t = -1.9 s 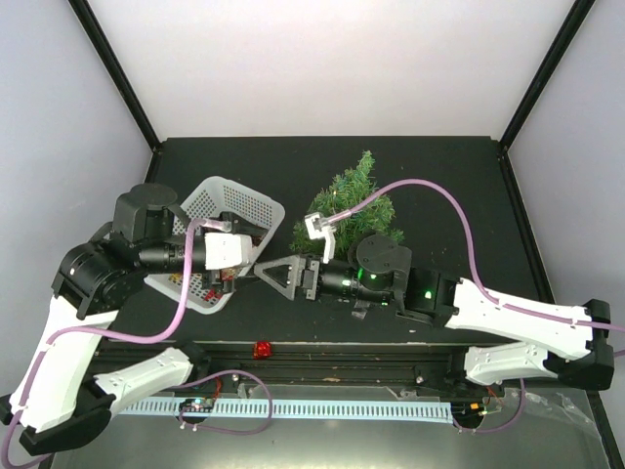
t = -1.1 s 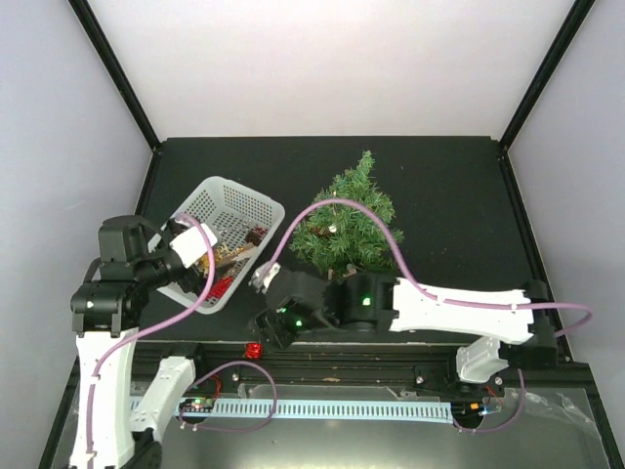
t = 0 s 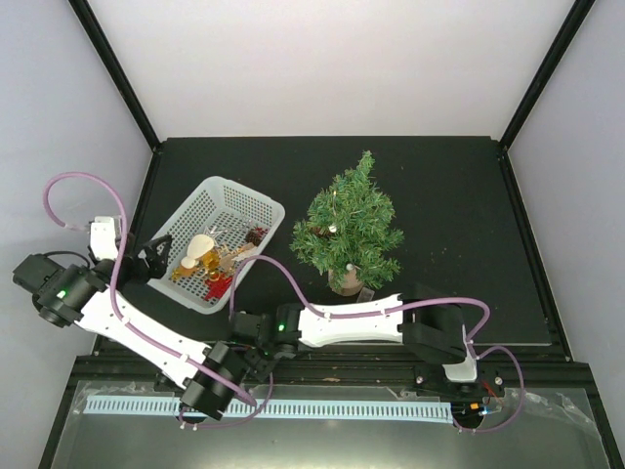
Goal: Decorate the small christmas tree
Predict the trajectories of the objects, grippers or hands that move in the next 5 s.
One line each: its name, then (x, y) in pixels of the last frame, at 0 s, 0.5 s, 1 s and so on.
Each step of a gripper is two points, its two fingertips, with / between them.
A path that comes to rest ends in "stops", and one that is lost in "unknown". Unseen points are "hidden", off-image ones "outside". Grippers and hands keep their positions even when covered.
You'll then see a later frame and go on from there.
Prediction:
robot's left gripper: (132, 235)/(169, 237) (105, 243)/(133, 233) (102, 231)/(140, 228) (104, 221)/(142, 222) (133, 219)/(174, 230) (140, 220)/(181, 233) (143, 220)/(184, 234) (146, 223)/(187, 237) (146, 223)/(187, 237) (151, 224)/(192, 239) (152, 224)/(193, 239)
robot's right gripper: (251, 368)/(269, 346) (256, 350)/(276, 331) (262, 346)/(280, 329) (262, 362)/(278, 341) (259, 370)/(274, 348) (229, 370)/(245, 346) (235, 367)/(251, 344) (245, 353)/(259, 335) (251, 344)/(258, 335) (253, 333)/(271, 315) (258, 334)/(280, 310)

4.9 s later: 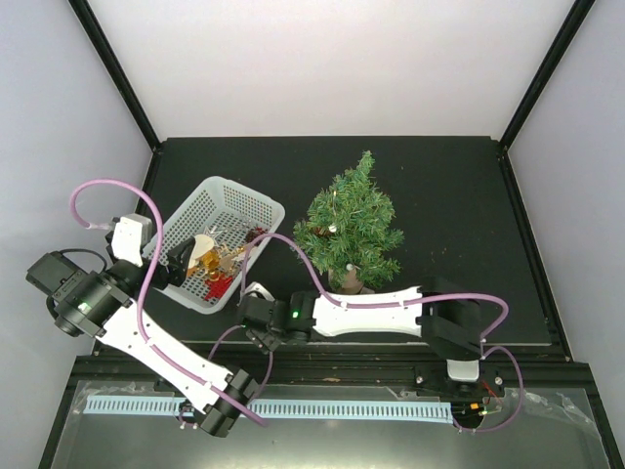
red gift box ornament: hidden hidden hidden hidden hidden hidden hidden (304, 278) (359, 264) (397, 257) (387, 246)
robot's left gripper: (152, 224)/(193, 239) (155, 226)/(194, 240) (153, 227)/(192, 240) (151, 226)/(189, 238) (152, 228)/(189, 240) (153, 229)/(189, 240) (155, 229)/(192, 242) (180, 226)/(211, 245) (209, 230)/(235, 251) stops
robot's right gripper: (257, 333)/(279, 309) (261, 346)/(281, 319) (275, 327)/(298, 307) (274, 332)/(295, 313) (274, 338)/(293, 319) (272, 339)/(286, 326) (279, 329)/(288, 320) (299, 285)/(310, 276) (364, 272)/(379, 265) (389, 262)/(405, 259) (374, 251)/(389, 249)

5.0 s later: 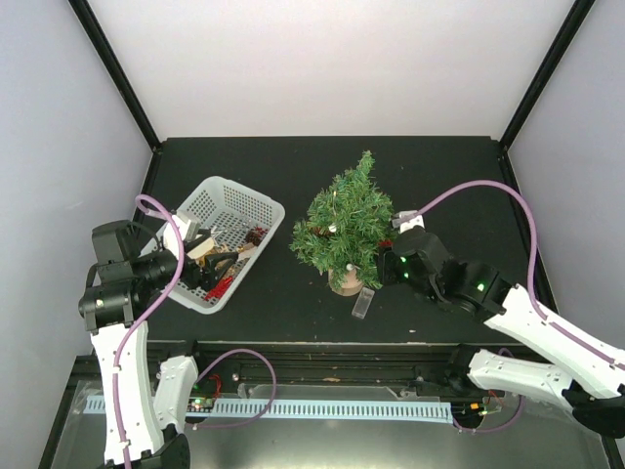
red gift box ornament: (386, 245) (374, 242) hidden hidden (376, 260) (372, 259) stops
robot's left gripper: (210, 233)/(237, 254) (210, 233)/(237, 255) (209, 233)/(237, 255) (209, 233)/(236, 255) (208, 233)/(236, 254) (208, 233)/(236, 254) (206, 232)/(235, 254) (199, 228)/(227, 246) (195, 235)/(216, 249) (199, 249)/(218, 266) (204, 257)/(216, 267)
robot's right gripper: (373, 251)/(388, 249) (360, 249)/(373, 247) (361, 248)/(379, 246) (369, 251)/(388, 249) (392, 255)/(397, 254) (377, 264)/(382, 263) (372, 259)/(379, 258) (388, 262)/(409, 259) (376, 288)/(398, 285) stops

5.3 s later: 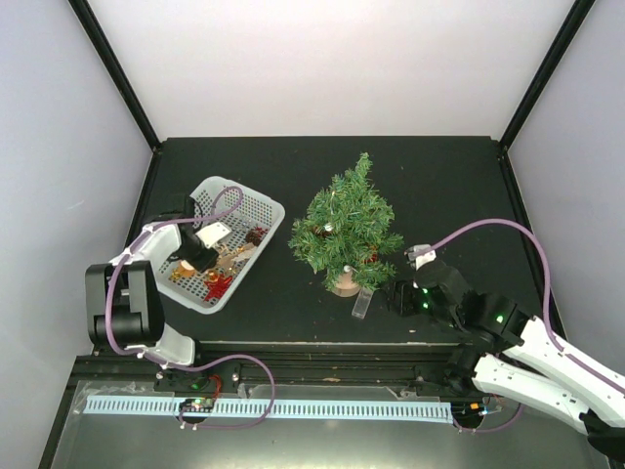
gold gift box ornament: hidden (207, 244) (228, 250) (240, 263) (236, 279) (233, 283) (235, 280) (237, 279) (236, 283) (248, 293) (343, 263)
robot's left gripper: (205, 257)/(214, 265) (201, 237)/(211, 247) (235, 235)/(242, 250) (239, 258)/(245, 277) (237, 270)/(241, 292) (238, 273)/(242, 293) (238, 269)/(243, 289) (239, 268)/(244, 288) (234, 260)/(245, 300) (227, 256)/(243, 301) (229, 246)/(246, 285)
robot's right gripper: (380, 285)/(403, 282) (390, 275)/(414, 270) (354, 289)/(370, 274) (283, 294)/(298, 279) (248, 285)/(258, 287) (246, 281)/(253, 285) (235, 284)/(241, 287) (234, 285)/(237, 286) (233, 292)/(237, 291) (232, 314)/(238, 307) (370, 265)/(378, 263)

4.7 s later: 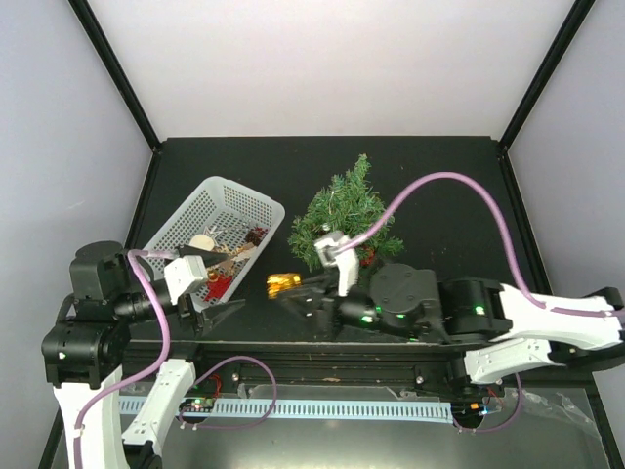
gold gift box ornament: (283, 285) (373, 252) (412, 231) (385, 226) (380, 234) (380, 233) (381, 233) hidden hidden (378, 229) (378, 229)
robot's left gripper: (227, 255)/(243, 300) (229, 241)/(247, 277) (230, 232)/(249, 264) (232, 235)/(250, 266) (232, 238)/(250, 270) (232, 239)/(250, 271) (232, 240)/(250, 272) (231, 241)/(250, 273) (230, 245)/(250, 278) (220, 240)/(245, 271) (207, 233)/(237, 256)
robot's right gripper: (279, 295)/(285, 290) (403, 253)/(413, 252) (401, 235)/(412, 237) (373, 230)/(382, 231) (366, 237)/(375, 238) (359, 233)/(383, 233) (377, 229)/(392, 229) (379, 237)/(386, 237) (372, 231)/(379, 231) (388, 229)/(397, 229) (402, 238)/(427, 235)

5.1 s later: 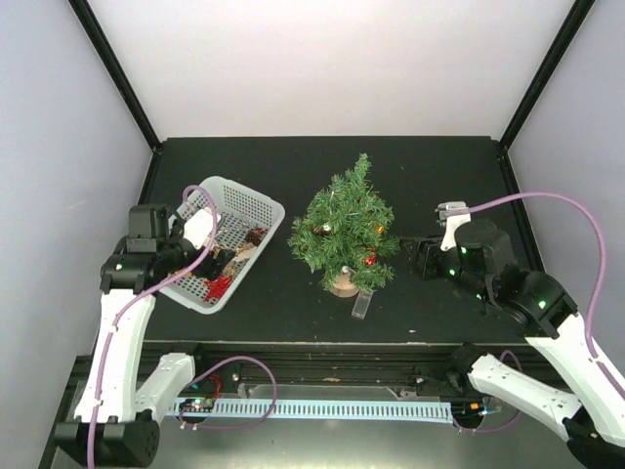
tan burlap bow: (236, 255) (236, 255) (236, 255) (235, 248) (231, 227) (226, 211) (244, 186) (297, 177) (337, 201) (342, 212) (346, 219)
robot's left gripper: (204, 232)/(233, 254) (194, 240)/(212, 251) (216, 255)/(226, 264) (221, 257)/(224, 261) (215, 229)/(215, 229) (205, 212)/(205, 212) (222, 191)/(222, 191) (279, 169)/(279, 170) (316, 183)/(316, 184) (325, 191)/(325, 191) (325, 196)/(325, 197)
robot's right gripper: (401, 241)/(427, 238) (386, 258)/(412, 256) (375, 264)/(400, 261) (370, 264)/(394, 262) (372, 261)/(396, 259) (375, 257)/(400, 256) (381, 255)/(407, 253) (388, 254)/(413, 253) stops

